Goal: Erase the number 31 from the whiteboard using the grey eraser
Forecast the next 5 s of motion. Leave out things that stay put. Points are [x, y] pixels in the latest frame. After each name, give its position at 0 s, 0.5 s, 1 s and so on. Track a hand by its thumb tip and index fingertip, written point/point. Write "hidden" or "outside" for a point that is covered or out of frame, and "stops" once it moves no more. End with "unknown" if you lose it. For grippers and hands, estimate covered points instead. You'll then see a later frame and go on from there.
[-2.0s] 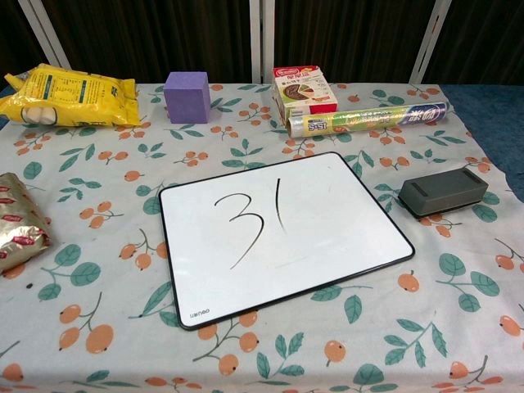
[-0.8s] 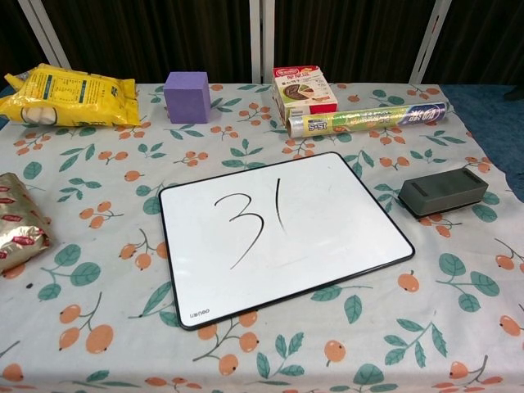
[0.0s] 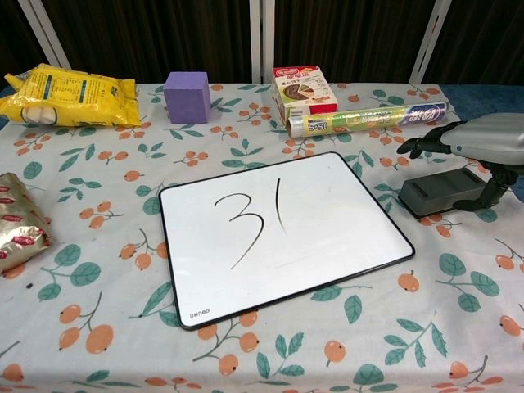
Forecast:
grey eraser: [443, 192] [442, 192] [442, 192] [444, 192] [442, 183] [404, 165] [324, 228] [288, 243] [250, 221] [221, 188] [226, 201]
five-fingered robot hand: [453, 205]/[397, 151] [445, 202]/[408, 174] [445, 205]/[415, 182] [445, 205]/[416, 181] [442, 196]/[415, 168] [406, 180]/[374, 149] [332, 242]/[295, 217] [295, 258]/[257, 233] [256, 234]/[222, 210] [222, 200]/[193, 176] [226, 212]/[197, 189]

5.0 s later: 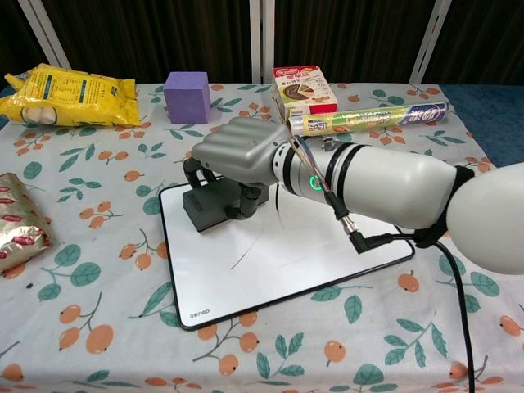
grey eraser: [226, 201] [260, 255] [256, 261] [238, 232] [238, 190] [256, 187] [302, 218] [317, 260] [312, 260] [295, 213] [276, 181]
five-fingered robot hand: [226, 212]/[197, 189] [269, 266]/[230, 245] [266, 272]/[226, 250] [246, 243]/[211, 221] [239, 203]/[211, 177] [258, 200]/[229, 175] [307, 233]/[272, 207] [325, 277]/[283, 250] [319, 276]/[279, 249] [298, 228]/[266, 200] [276, 195]/[249, 167]

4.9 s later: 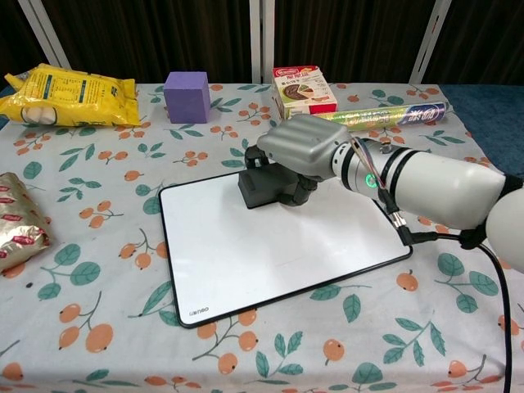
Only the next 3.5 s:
grey eraser: [278, 183] [267, 170] [268, 170] [257, 202] [272, 248] [373, 192] [451, 164] [466, 172]
five-fingered robot hand: [278, 198]/[251, 170] [267, 183]/[242, 156] [268, 185]/[242, 157] [258, 217]/[228, 189] [279, 263]/[241, 237] [374, 208]/[343, 179] [447, 179]/[422, 149] [473, 187]/[437, 131]

